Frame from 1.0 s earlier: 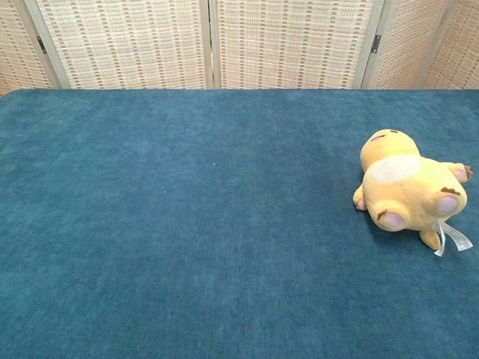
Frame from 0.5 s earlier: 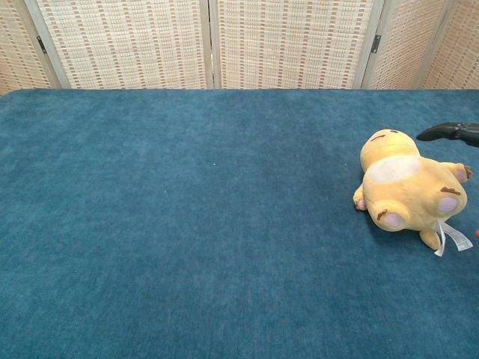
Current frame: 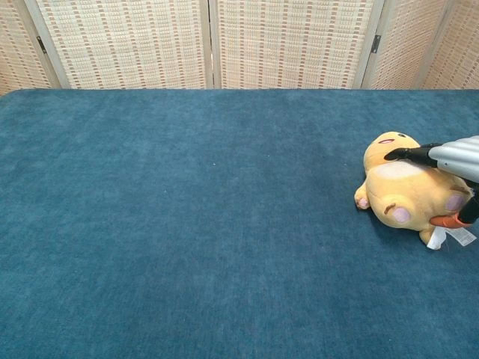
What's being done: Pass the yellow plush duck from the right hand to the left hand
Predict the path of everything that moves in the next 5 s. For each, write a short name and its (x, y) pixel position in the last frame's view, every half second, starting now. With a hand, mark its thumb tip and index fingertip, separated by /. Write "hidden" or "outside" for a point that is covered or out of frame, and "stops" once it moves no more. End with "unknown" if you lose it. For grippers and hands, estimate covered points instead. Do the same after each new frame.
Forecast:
yellow plush duck: (412, 186) (345, 165) (208, 188) (193, 209) (190, 209) (191, 210) (190, 211) (152, 195) (46, 197) (15, 222) (13, 221)
left robot hand: outside outside outside outside outside (55, 257)/(118, 163) (153, 257)/(207, 183) (159, 229)/(194, 177) (57, 221)/(81, 181) (20, 249)/(59, 209) (0, 261)/(59, 175)
right robot hand: (430, 221)/(385, 158) (358, 191)/(323, 141) (229, 220)/(185, 156) (230, 240)/(178, 142) (267, 228)/(212, 112) outside outside outside outside outside outside

